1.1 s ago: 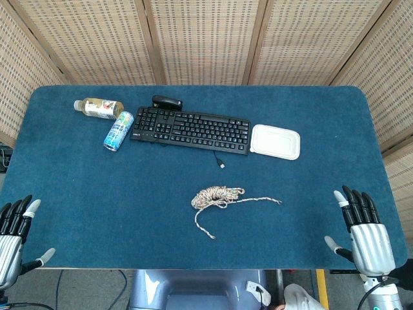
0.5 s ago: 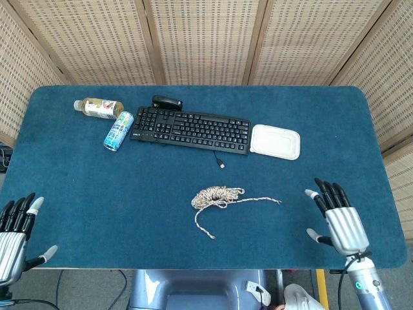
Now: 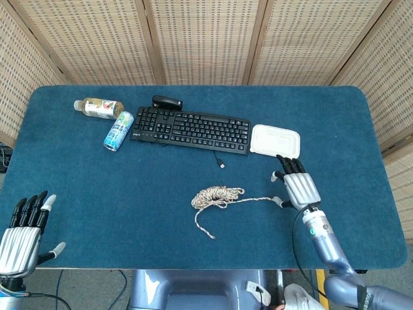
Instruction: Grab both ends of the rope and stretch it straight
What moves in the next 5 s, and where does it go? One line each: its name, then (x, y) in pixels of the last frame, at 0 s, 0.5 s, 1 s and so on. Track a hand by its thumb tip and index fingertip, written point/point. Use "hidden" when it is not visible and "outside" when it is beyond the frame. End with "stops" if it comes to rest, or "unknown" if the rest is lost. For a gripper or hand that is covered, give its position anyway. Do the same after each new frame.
left robot hand: (64, 244)/(54, 196) (66, 243)/(57, 196) (66, 243)/(57, 196) (66, 243)/(57, 196) (74, 242)/(70, 197) (123, 234)/(148, 201) (180, 229)/(190, 220) (204, 230)/(210, 224) (212, 235)/(218, 229) (214, 237)/(220, 231) (208, 229)/(214, 223)
right robot hand: (274, 198)/(272, 179) (269, 201)/(268, 189) (268, 204)/(267, 194) (268, 202)/(267, 196) (267, 203)/(265, 196) (264, 202)/(262, 196) (263, 202)/(261, 196) (262, 201)/(260, 196) (261, 201)/(260, 196) (262, 201)/(260, 195) (264, 199)/(262, 194)

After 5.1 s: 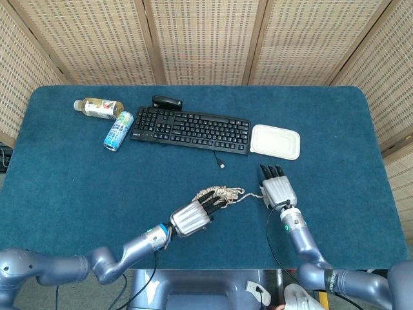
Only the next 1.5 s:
bundled speckled rope: (219, 197) (213, 190) (203, 185) (201, 191)
left robot hand: (205, 227)/(212, 220) (146, 200)/(151, 193) (114, 189)/(118, 183) (107, 192)/(113, 183)
right robot hand: (265, 199)/(263, 193) (283, 186)/(282, 180) (301, 184)/(300, 178) (303, 188)/(301, 177)

